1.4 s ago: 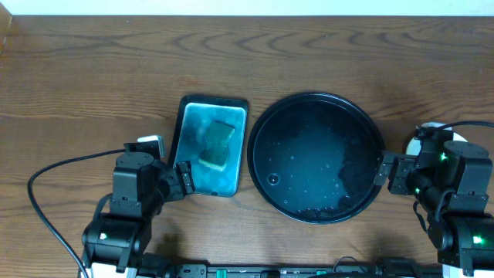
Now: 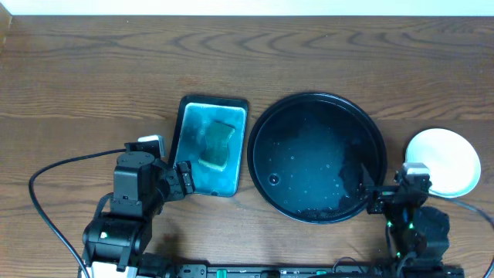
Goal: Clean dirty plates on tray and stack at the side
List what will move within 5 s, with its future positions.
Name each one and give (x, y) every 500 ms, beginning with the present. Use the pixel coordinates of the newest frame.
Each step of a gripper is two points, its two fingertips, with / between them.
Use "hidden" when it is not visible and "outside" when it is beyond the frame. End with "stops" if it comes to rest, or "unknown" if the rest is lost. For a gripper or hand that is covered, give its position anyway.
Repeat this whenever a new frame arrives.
robot's left gripper: (156, 167)/(190, 164) (156, 167)/(190, 164) (156, 167)/(190, 164) (156, 167)/(190, 164) (156, 167)/(190, 164) (155, 167)/(190, 164) (142, 151)/(177, 149) (141, 149)/(178, 151) (143, 157)/(178, 158) stops
robot's right gripper: (360, 164)/(402, 164) (365, 153)/(409, 151) (361, 158)/(404, 156) stops

